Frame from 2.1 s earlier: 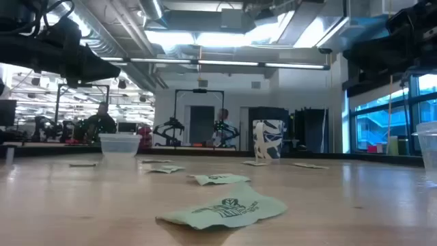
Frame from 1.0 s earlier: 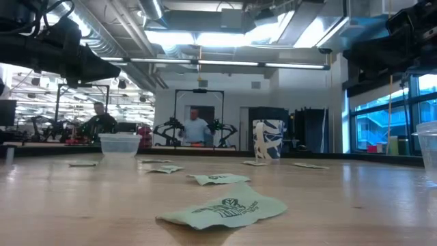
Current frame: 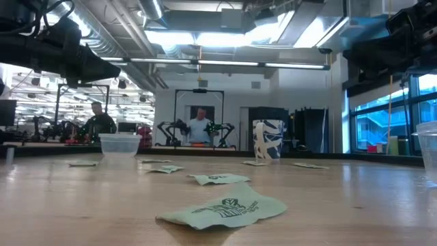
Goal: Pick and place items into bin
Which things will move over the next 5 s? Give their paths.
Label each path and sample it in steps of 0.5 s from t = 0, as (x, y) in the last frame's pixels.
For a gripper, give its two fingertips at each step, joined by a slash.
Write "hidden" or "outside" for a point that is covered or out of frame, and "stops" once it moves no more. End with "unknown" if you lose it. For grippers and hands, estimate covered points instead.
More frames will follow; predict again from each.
robot's right gripper: (351, 50)/(343, 57) (351, 50)/(343, 57) (351, 47)/(343, 57) (351, 47)/(343, 57) (339, 60)/(334, 68) (341, 57)/(335, 68) (341, 52)/(332, 68) (304, 61)/(304, 75) (288, 136)/(298, 143) (305, 147)/(315, 152) (311, 162)/(321, 164)

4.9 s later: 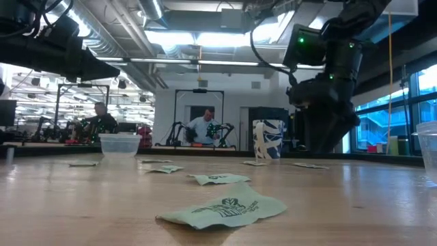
green paper packet: (310, 165) (310, 165) (312, 165) (311, 164) (310, 163) (307, 156) (303, 146) hidden (432, 120) hidden hidden
robot's right gripper: (309, 157)/(319, 160) (310, 176)/(321, 176) (315, 179)/(323, 178) (317, 179)/(323, 178) (310, 168)/(315, 167) (313, 169)/(317, 168) (318, 134)/(320, 135) (424, 83)/(423, 86) outside outside outside

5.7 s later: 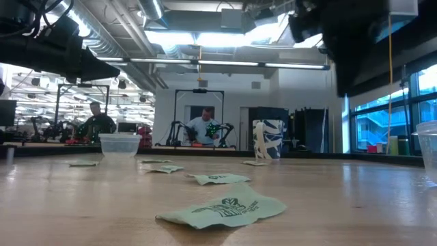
robot's right gripper: (334, 102)/(335, 103) (253, 91)/(259, 94) (244, 113)/(253, 112) (237, 145)/(251, 141) (240, 146)/(256, 143) (242, 163)/(260, 162) (243, 177)/(261, 174) (246, 178)/(264, 176) (251, 179)/(262, 177) (250, 173)/(259, 171) (250, 169)/(259, 168)

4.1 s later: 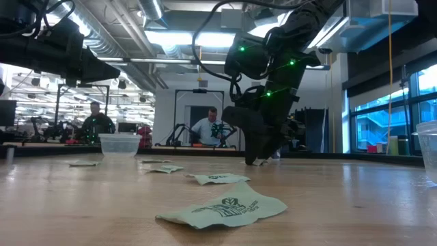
green paper packet: (255, 162) (255, 161) (257, 161) (289, 125) hidden hidden hidden hidden hidden hidden hidden
robot's left gripper: (118, 76)/(120, 74) (118, 76)/(120, 74) (118, 76)/(120, 74) (118, 76)/(120, 74) (118, 76)/(120, 74) (118, 76)/(120, 74) (119, 65)/(120, 62) stops
robot's right gripper: (251, 178)/(262, 177) (249, 170)/(259, 169) (250, 168)/(259, 166) (281, 132)/(287, 129) (403, 75)/(400, 76) outside outside outside outside outside outside

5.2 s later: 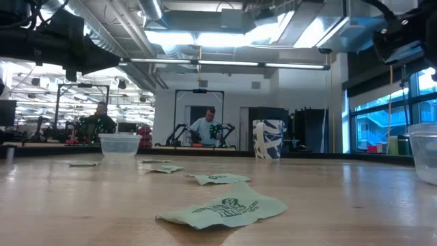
green paper packet: (227, 208) (227, 208) (227, 208) (227, 208) (227, 208) (227, 208) (227, 208) (227, 209) (232, 194) (295, 105) (395, 57)
robot's right gripper: outside outside (379, 33)/(386, 53) (265, 23)/(267, 56) (229, 153)/(239, 167) (228, 188)/(236, 196) (231, 201)/(237, 207) (239, 207)/(241, 212) (243, 208)/(243, 209) (280, 49)/(279, 49) (414, 28)/(414, 28)

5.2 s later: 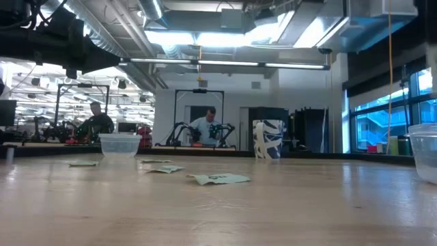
robot's left gripper: (118, 63)/(120, 61) (118, 63)/(120, 61) (118, 63)/(120, 61) (118, 63)/(120, 61) (119, 63)/(120, 61) (122, 66)/(124, 60) (137, 63)/(134, 54) (168, 88)/(167, 83) (180, 115)/(181, 113) (165, 131)/(168, 132) (158, 133)/(162, 136)
robot's right gripper: outside outside outside (384, 87)/(384, 94) (320, 50)/(319, 61) (307, 43)/(304, 55) (305, 55)/(308, 62) (298, 55)/(302, 62) (302, 68)/(306, 73) (306, 76)/(310, 81) (305, 75)/(310, 81)

